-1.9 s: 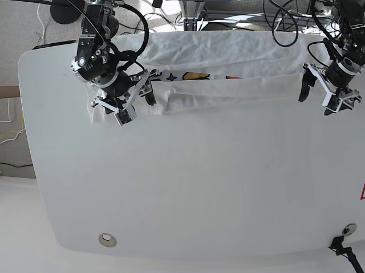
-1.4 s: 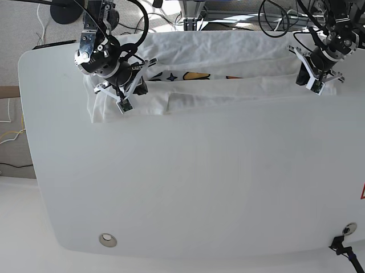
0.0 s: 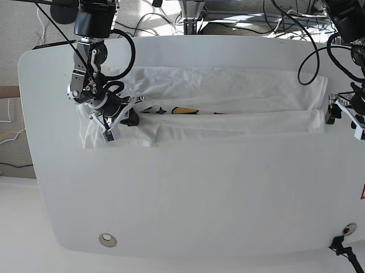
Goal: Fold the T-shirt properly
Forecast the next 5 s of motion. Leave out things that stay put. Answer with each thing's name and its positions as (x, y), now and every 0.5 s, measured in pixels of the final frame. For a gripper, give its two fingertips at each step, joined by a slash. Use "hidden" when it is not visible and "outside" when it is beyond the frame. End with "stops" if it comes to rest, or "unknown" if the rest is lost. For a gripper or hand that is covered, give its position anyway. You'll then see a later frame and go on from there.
white T-shirt: (198, 105) (196, 105) (193, 105) (186, 105) (172, 106) (172, 107) (187, 109) (177, 108) (167, 108) (163, 108) (163, 108)
robot's left gripper: (351, 130)/(330, 126) (326, 117)/(304, 114) (306, 112)/(305, 112) (265, 115)/(265, 114) (235, 123)/(234, 122) (219, 128)/(218, 127) (283, 140)/(282, 139) (256, 138)/(256, 137) (211, 132)/(210, 131) (199, 127)/(198, 126) (186, 138)/(171, 120)

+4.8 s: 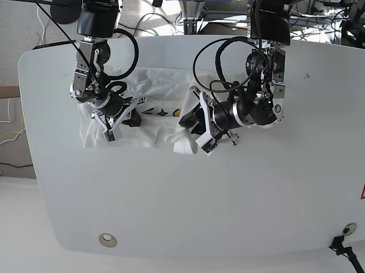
white T-shirt: (163, 108) (164, 107) (164, 107) (164, 107) (166, 107) (170, 108) (186, 112) (202, 116) (214, 118) (216, 118) (215, 115)
robot's left gripper: (185, 130)/(183, 127) (206, 147)/(190, 127) (215, 121)/(210, 114) (220, 113)/(220, 112) (226, 114)/(226, 113) (226, 114)/(226, 113) (226, 113)/(226, 113) (226, 114)/(225, 114) (226, 115)/(225, 114) (247, 131)/(240, 123) (305, 170)/(288, 160)
robot's right gripper: (137, 124)/(137, 124) (137, 125)/(137, 125) (131, 141)/(129, 142) (92, 136)/(65, 131) (94, 120)/(75, 111) (110, 122)/(100, 118) (122, 130)/(121, 130) (200, 141)/(199, 141) (229, 133)/(227, 133) (232, 132)/(231, 132) (239, 132)/(230, 135)

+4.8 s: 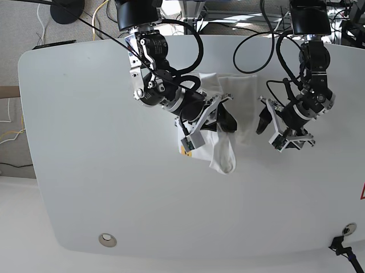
robot's left gripper: (273, 148)/(257, 136) (319, 179)/(301, 170) (261, 149)/(246, 138) (244, 111)/(244, 111) (246, 142)/(246, 142) (271, 168)/(271, 168) (246, 117)/(246, 117) (246, 147)/(246, 147) (267, 148)/(267, 148) (289, 107)/(289, 107) (296, 40)/(296, 40)
robot's right gripper: (232, 131)/(230, 132) (265, 125)/(250, 135) (191, 164)/(190, 164) (203, 156)/(203, 156) (181, 137)/(181, 138) (185, 168)/(184, 168) (195, 155)/(195, 155) (186, 132)/(186, 132) (152, 138)/(152, 138) (120, 102)/(120, 102) (114, 29)/(114, 29)

